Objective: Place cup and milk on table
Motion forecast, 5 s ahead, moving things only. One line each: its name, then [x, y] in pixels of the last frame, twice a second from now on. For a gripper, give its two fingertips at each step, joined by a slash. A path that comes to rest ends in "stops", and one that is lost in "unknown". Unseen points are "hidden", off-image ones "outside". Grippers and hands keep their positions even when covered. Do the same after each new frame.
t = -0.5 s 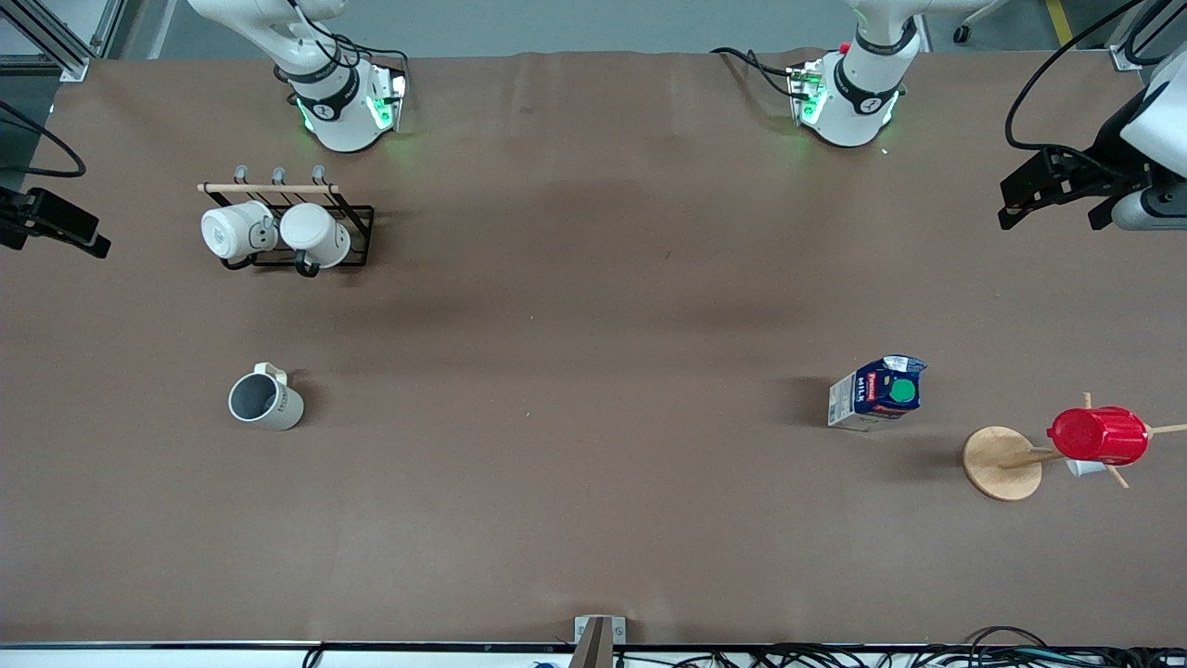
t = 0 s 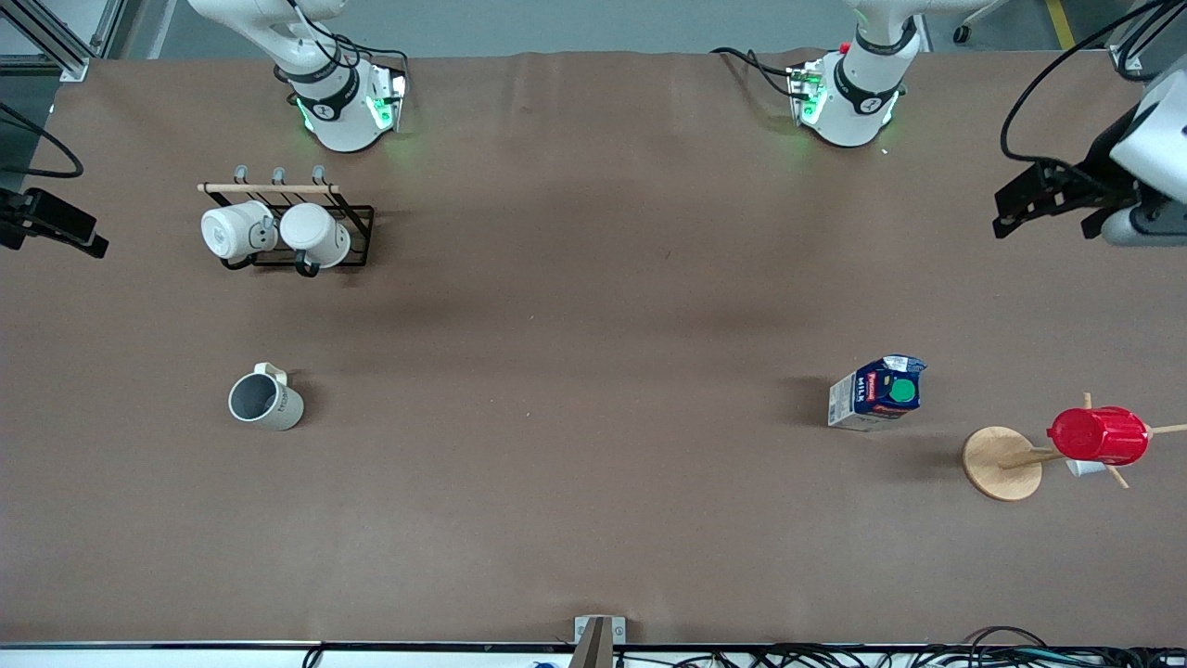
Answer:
grey mug: [265, 397] [265, 397] [265, 397] [265, 397] [266, 398] [287, 399] [412, 376] [536, 360] [559, 363] [582, 365] [586, 366]
blue and white milk carton: [875, 393] [875, 393] [875, 393] [875, 393] [876, 394] [883, 395] [894, 393] [866, 390] [814, 381] [762, 373] [705, 370]
robot's left gripper: [998, 233]/[1080, 233] [937, 347]/[1005, 348] [875, 371]/[934, 374] [869, 381]/[917, 385] [875, 383]/[907, 386] [889, 388]/[912, 390] [908, 385]/[932, 387] [874, 383]/[898, 383] [847, 377]/[871, 376] [772, 367]/[795, 364] [708, 361]/[730, 358]
robot's right gripper: [26, 243]/[103, 250] [68, 308]/[137, 308] [161, 377]/[218, 373] [201, 401]/[253, 398] [228, 405]/[250, 404] [249, 403]/[251, 403] [387, 377]/[389, 377] [529, 364]/[531, 364] [556, 369]/[558, 369] [560, 368]/[567, 368] [535, 370]/[581, 371]

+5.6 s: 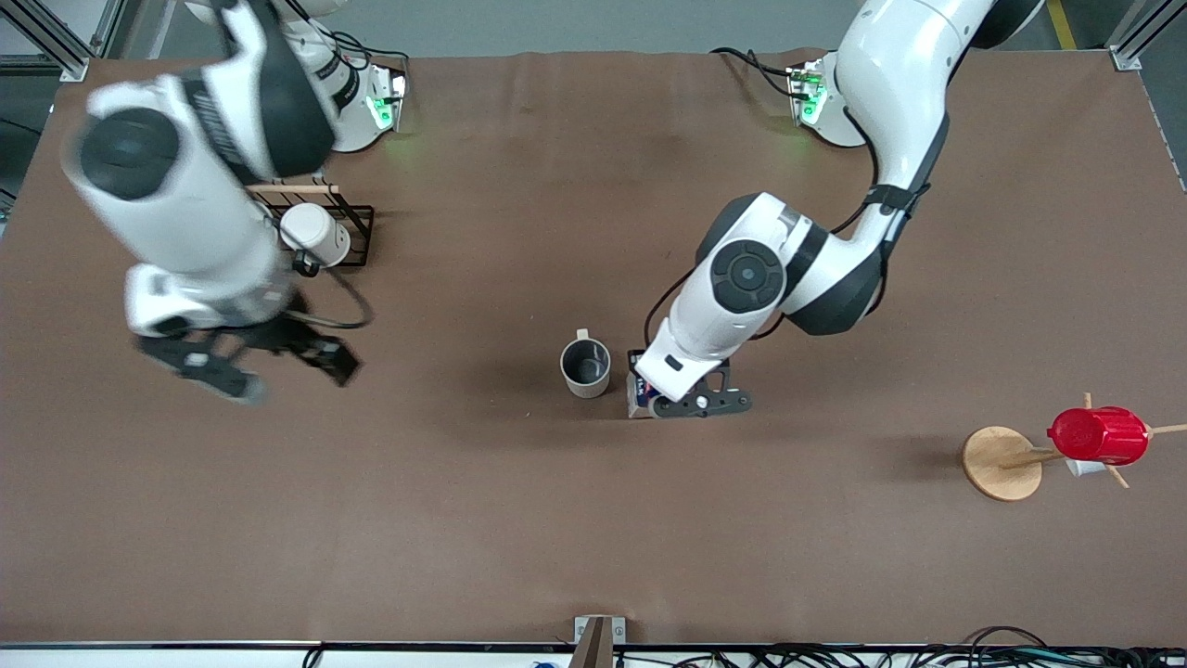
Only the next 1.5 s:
robot's left gripper: [652, 377]/[674, 375] [636, 369]/[663, 368] [628, 376]/[686, 374] [809, 383]/[881, 372]
robot's right gripper: [283, 350]/[343, 379] [88, 283]/[158, 304] [22, 233]/[97, 246] [31, 236]/[106, 248]

